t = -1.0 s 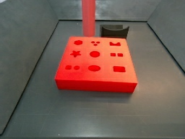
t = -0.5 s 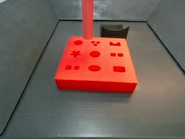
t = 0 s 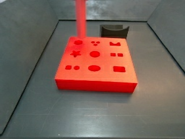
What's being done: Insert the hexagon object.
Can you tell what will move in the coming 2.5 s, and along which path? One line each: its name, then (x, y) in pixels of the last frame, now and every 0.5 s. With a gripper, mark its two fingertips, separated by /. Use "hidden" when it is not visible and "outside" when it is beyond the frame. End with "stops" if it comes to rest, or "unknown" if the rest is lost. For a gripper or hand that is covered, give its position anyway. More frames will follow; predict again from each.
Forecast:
red hexagonal peg: (81, 12) (76, 17) (77, 22) (78, 21) (77, 23) (78, 30)
robot gripper: outside (68, 5)/(81, 6) (71, 11)/(83, 12) (71, 10)/(83, 11) (70, 12)/(82, 12) (72, 20)/(83, 20)

